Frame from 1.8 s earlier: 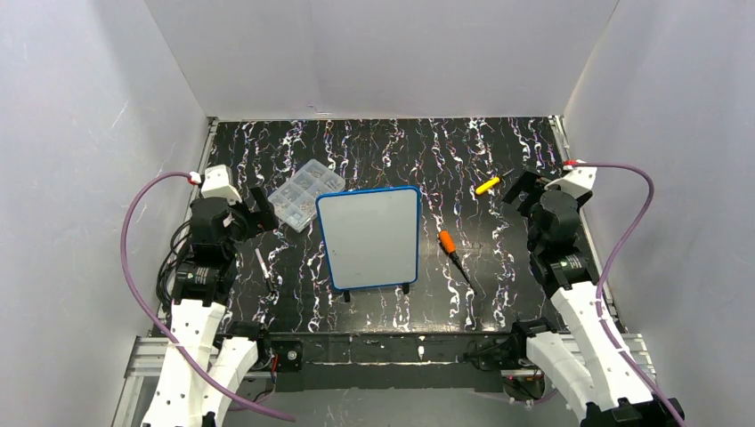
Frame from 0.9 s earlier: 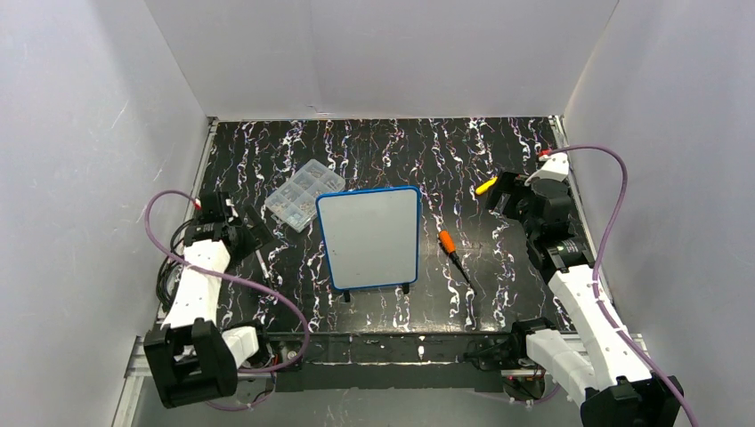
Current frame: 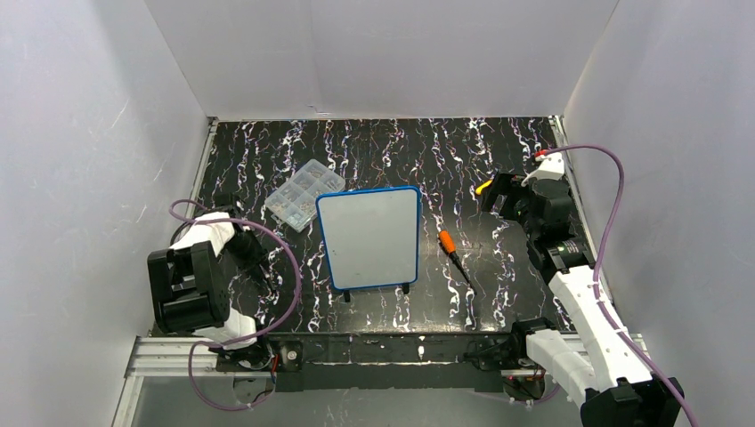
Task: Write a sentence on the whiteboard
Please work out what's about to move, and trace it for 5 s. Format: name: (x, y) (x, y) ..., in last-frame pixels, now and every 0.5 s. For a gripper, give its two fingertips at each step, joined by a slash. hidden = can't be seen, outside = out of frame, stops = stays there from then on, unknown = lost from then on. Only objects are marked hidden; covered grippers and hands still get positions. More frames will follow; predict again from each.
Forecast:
white marker pen: (262, 265) hidden hidden (358, 167) (368, 183) (374, 189) (376, 186) (374, 189) (377, 195) (379, 198) (403, 169)
black marker cap: (269, 284) hidden hidden (352, 197) (361, 214) (366, 219) (366, 215) (364, 218) (362, 221) (361, 223) (357, 242)
robot's left gripper: (264, 274)/(267, 271) (256, 259)/(259, 257) (285, 148)/(288, 149) (359, 178)/(361, 181) (367, 196)/(369, 199) (369, 203)/(377, 217) (373, 219)/(376, 230) (373, 228)/(373, 232) (369, 234)/(369, 238) (367, 235)/(368, 239) (362, 259)/(362, 263)
robot's right gripper: (484, 188)/(518, 194) (477, 187)/(511, 190) (451, 161)/(476, 155) (390, 168)/(401, 154) (361, 179)/(365, 168) (364, 176)/(365, 175) (369, 168)/(369, 167) (368, 172)/(368, 171) (375, 181)/(376, 180) (379, 183)/(379, 182) (405, 152)/(406, 151)

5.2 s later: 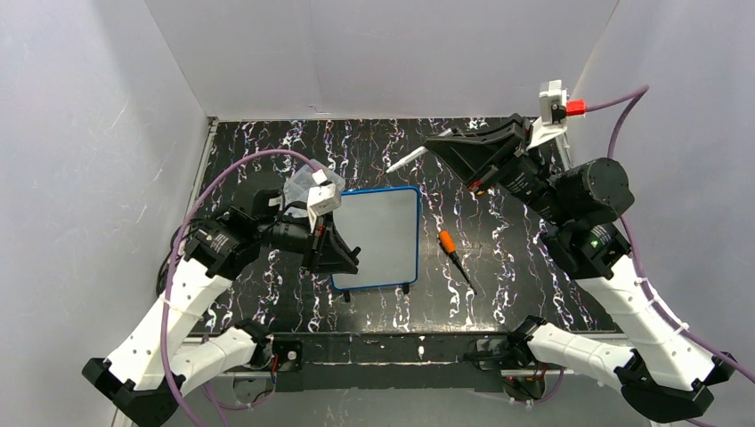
white marker pen: (419, 151) (442, 143) (455, 155) (456, 169) (439, 173) (407, 172) (388, 174) (388, 184) (386, 212) (382, 246) (385, 260)
black marker cap: (354, 254) (328, 208) hidden hidden (297, 268) stops
robot's left gripper: (358, 264)/(358, 268) (316, 194)/(320, 196) (283, 235)/(286, 233) (292, 264)/(296, 261) (280, 275)/(301, 258) (245, 152)/(281, 153) (362, 182)/(378, 211) (379, 197)/(384, 211) (376, 228)/(377, 231) (372, 268)/(372, 271) (373, 278)/(373, 281)
robot's right gripper: (426, 136)/(427, 135) (456, 127)/(457, 126) (462, 144)/(463, 144) (457, 159)/(458, 158) (448, 163)/(449, 162) (408, 159)/(409, 158) (391, 161)/(391, 160) (387, 170)/(388, 169) (387, 193)/(398, 178) (383, 231)/(390, 218) (382, 261)/(385, 255)

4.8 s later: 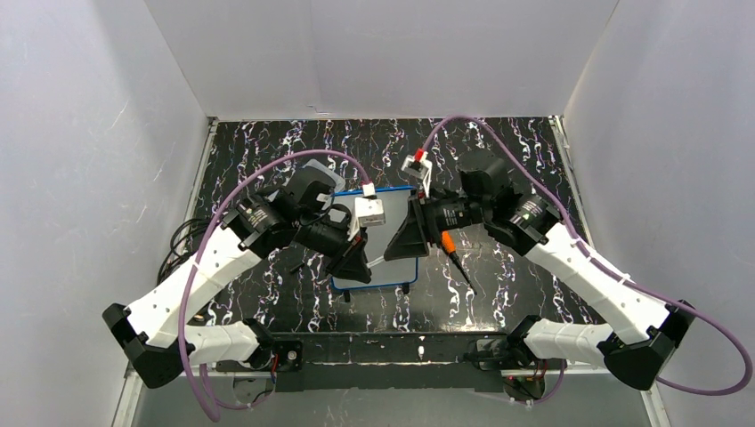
white marker pen: (385, 258) (387, 263) (389, 261) (392, 246) (403, 234) (372, 236) (352, 240) (351, 230) (348, 225) stops
robot's left gripper: (371, 277)/(371, 280) (374, 279)/(374, 281) (373, 266)/(377, 284) (344, 218)/(365, 244) (293, 179)/(326, 189) (306, 214)/(328, 223) (319, 220)/(328, 225) (325, 223)/(330, 226) stops
robot's right gripper: (383, 256)/(387, 247) (382, 263)/(384, 260) (385, 263)/(386, 262) (399, 245)/(400, 243) (410, 235)/(411, 234) (378, 235)/(380, 233) (352, 244)/(355, 242) (351, 231)/(354, 229) (347, 228)/(350, 226) (346, 227)/(349, 225) (351, 223)/(354, 222)

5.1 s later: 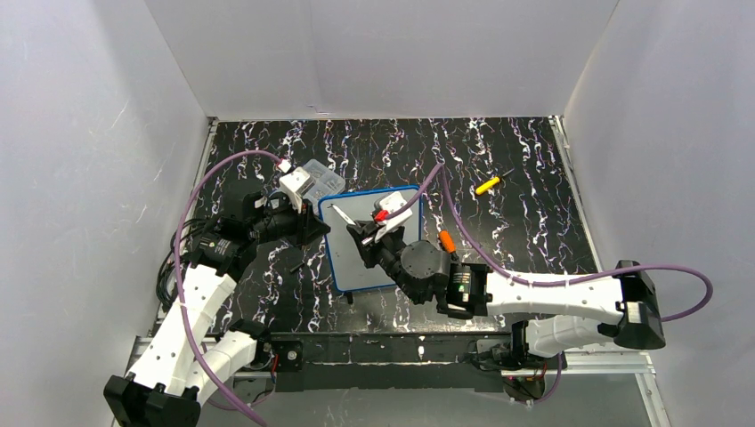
robot's right gripper: (349, 224)/(352, 222) (347, 228)/(350, 226) (348, 236)/(351, 234) (353, 236)/(356, 234) (349, 236)/(351, 234) (352, 232)/(355, 231) (357, 230)/(360, 228) (358, 231)/(361, 229) (354, 236)/(357, 234) (359, 235)/(362, 233) (359, 231)/(362, 229)

